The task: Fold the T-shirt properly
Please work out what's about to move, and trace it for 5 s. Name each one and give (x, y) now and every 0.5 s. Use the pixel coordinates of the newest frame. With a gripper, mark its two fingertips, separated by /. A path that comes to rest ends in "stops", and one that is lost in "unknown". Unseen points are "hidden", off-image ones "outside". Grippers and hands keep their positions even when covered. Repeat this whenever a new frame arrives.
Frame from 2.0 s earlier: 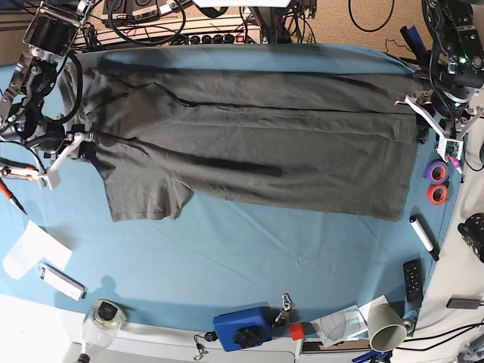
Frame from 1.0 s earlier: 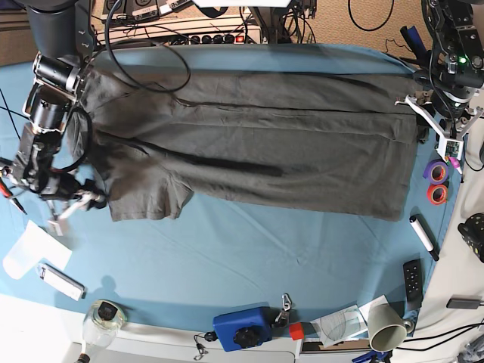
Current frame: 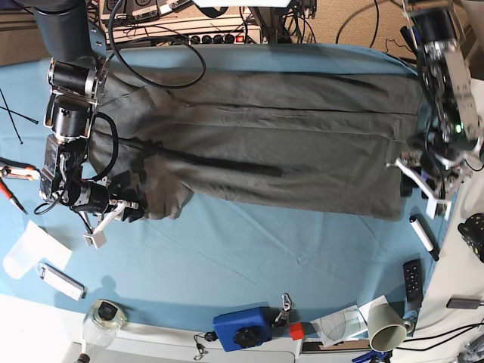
grey T-shirt: (245, 139) (245, 139) (245, 139) (245, 139) (245, 139) (243, 140) (240, 141) (238, 140) (238, 132) (238, 124) (238, 117)
robot's left gripper: (422, 199)/(403, 198) (407, 218)/(390, 217) (407, 210)/(391, 210) (388, 209)/(373, 210) (382, 208)/(382, 208) (378, 206)/(377, 207) (388, 213)/(387, 213) (393, 196)/(393, 196) (400, 181)/(399, 181) (412, 163)/(411, 163) (411, 157)/(410, 157)
robot's right gripper: (144, 200)/(135, 199) (144, 200)/(135, 199) (144, 200)/(135, 199) (144, 200)/(135, 199) (139, 200)/(138, 200) (132, 219)/(131, 219) (110, 230)/(109, 230) (113, 213)/(112, 213) (115, 186)/(114, 186) (114, 189)/(114, 189) (114, 154)/(113, 154)

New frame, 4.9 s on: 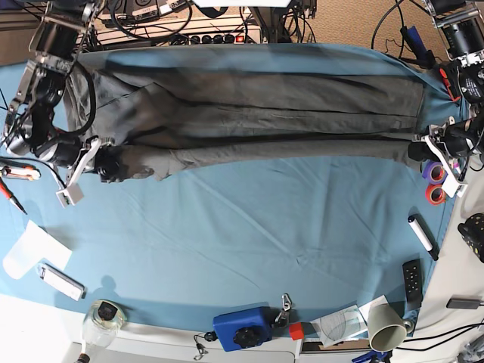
grey T-shirt: (237, 118) (239, 115) (238, 113) (238, 111) (236, 111) (235, 110) (235, 110) (235, 110) (235, 111) (222, 111) (203, 111)
robot's left gripper: (411, 159)/(410, 159) (407, 142)/(406, 142) (405, 127)/(404, 126) (404, 122)/(403, 122) (404, 112)/(401, 112) (414, 113)/(399, 109) (414, 120)/(395, 119) (399, 117)/(396, 118) (397, 132)/(394, 131) (370, 141)/(367, 139) (288, 135)/(285, 132)
robot's right gripper: (116, 162)/(115, 162) (100, 133)/(99, 134) (103, 117)/(102, 118) (95, 109)/(94, 109) (99, 90)/(95, 90) (103, 88)/(94, 91) (95, 93)/(86, 96) (95, 96)/(86, 99) (93, 113)/(83, 116) (85, 119)/(76, 121) (87, 117)/(77, 118)

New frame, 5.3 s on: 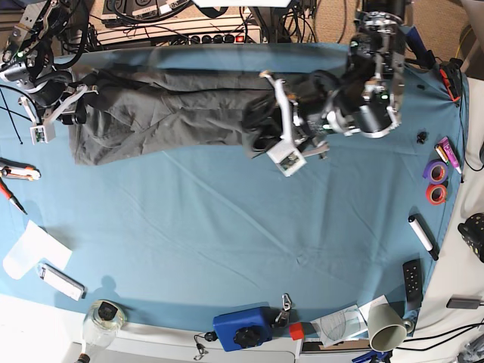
grey T-shirt: (192, 111) (182, 111) stops
robot's left gripper: (246, 133)/(243, 130) (195, 128)/(193, 124) (195, 143)/(179, 122) (222, 146)/(219, 143) (216, 130)/(216, 129) (204, 103)/(203, 102) (197, 98)/(196, 97) (189, 105)/(188, 104) (203, 90)/(202, 89) (241, 135)/(240, 135) (242, 110)/(242, 109)
robot's right gripper: (86, 112)/(76, 113) (86, 111)/(77, 112) (86, 111)/(77, 112) (86, 113)/(76, 115) (86, 114)/(76, 115) (86, 114)/(76, 115) (85, 118)/(76, 119) (85, 118)/(76, 119) (85, 117)/(76, 118) (47, 130)/(38, 129) (45, 112)/(30, 110)

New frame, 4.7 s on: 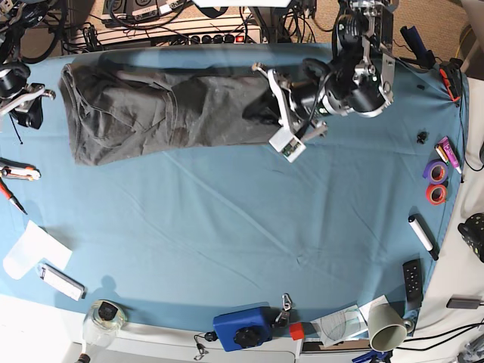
grey T-shirt: (180, 111) (180, 111) (180, 111) (180, 111) (180, 111) (181, 111) (182, 112) (172, 115) (122, 129) (121, 135) (139, 132)
robot's left gripper: (245, 120)/(244, 120) (242, 104)/(241, 103) (242, 100)/(242, 99) (242, 96)/(241, 96) (241, 96)/(240, 95) (241, 96)/(240, 95) (239, 98)/(238, 98) (238, 99)/(237, 98) (238, 98)/(237, 98) (238, 97)/(237, 97) (239, 87)/(238, 86)
robot's right gripper: (43, 118)/(34, 117) (47, 123)/(32, 121) (53, 110)/(37, 109) (70, 120)/(59, 118) (72, 110)/(63, 107) (97, 114)/(90, 113) (106, 117)/(100, 115) (114, 121)/(113, 121) (55, 148)/(53, 148) (64, 169)/(63, 168) (100, 151)/(98, 151)

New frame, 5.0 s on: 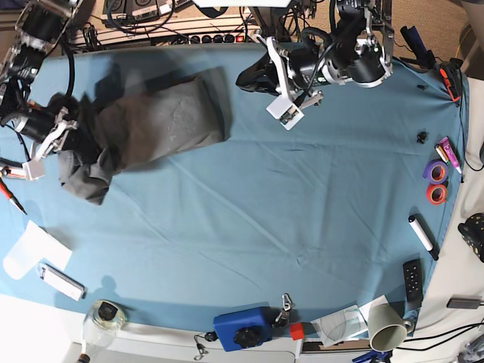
grey T-shirt: (139, 132) (151, 125) (154, 123) (155, 124) (156, 127) (159, 128) (162, 130) (158, 127) stops
robot's left gripper: (239, 87)/(238, 86) (237, 71)/(236, 71) (237, 67)/(237, 67) (237, 67)/(236, 66) (237, 66)/(236, 66) (236, 66)/(236, 65) (236, 67)/(235, 66) (236, 67)/(235, 66) (236, 67)/(235, 66) (298, 104)/(297, 104) (352, 73)/(352, 73)
robot's right gripper: (100, 151)/(98, 151) (131, 138)/(129, 139) (136, 134)/(131, 136) (155, 131)/(148, 135) (187, 133)/(180, 140) (133, 120)/(125, 124) (154, 125)/(147, 127) (168, 126)/(161, 130) (175, 120)/(168, 124) (112, 122)/(104, 125) (111, 66)/(102, 69)

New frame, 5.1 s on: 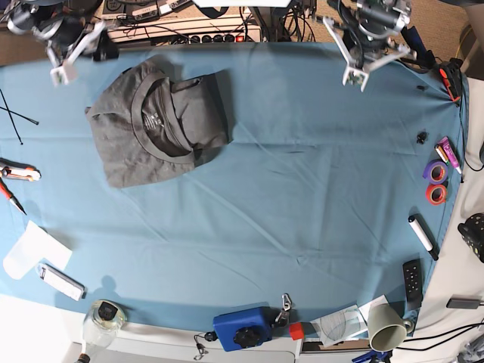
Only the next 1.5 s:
robot's left gripper: (352, 60)/(351, 60) (385, 19)/(384, 19) outside outside
robot's right gripper: (118, 48)/(109, 50) (119, 12)/(110, 14) outside outside/(169, 0)

